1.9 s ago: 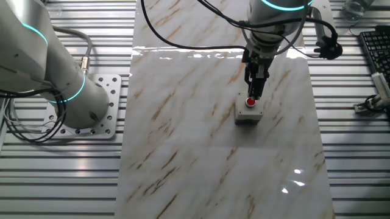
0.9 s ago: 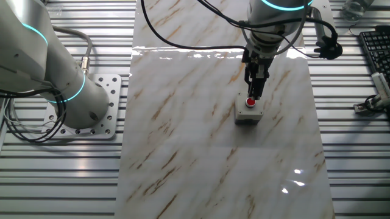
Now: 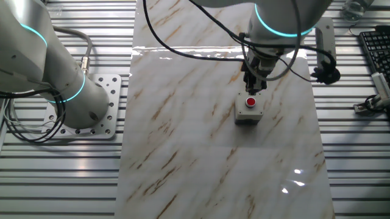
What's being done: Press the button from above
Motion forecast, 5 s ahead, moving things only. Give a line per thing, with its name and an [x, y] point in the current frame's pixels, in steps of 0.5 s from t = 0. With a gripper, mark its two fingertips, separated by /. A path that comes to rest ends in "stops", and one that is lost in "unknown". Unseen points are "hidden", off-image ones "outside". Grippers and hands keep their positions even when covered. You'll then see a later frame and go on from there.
gripper: [248, 72]/[248, 88] [248, 80]/[248, 81] [248, 81]/[248, 81] [248, 81]/[248, 81] [247, 84]/[247, 84] [247, 87]/[247, 87] [247, 90]/[247, 90] [249, 91]/[249, 91] stops

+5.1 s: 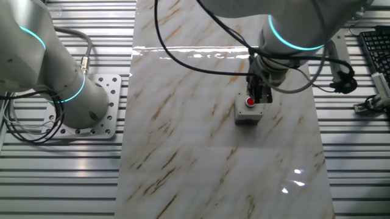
gripper: [249, 92]/[249, 92] [256, 91]/[256, 91] [257, 93]/[257, 93] [257, 92]/[257, 92] [256, 92]/[256, 92] [257, 94]/[257, 94] [257, 93]/[257, 93] [257, 95]/[257, 95] [257, 97]/[257, 97] stops

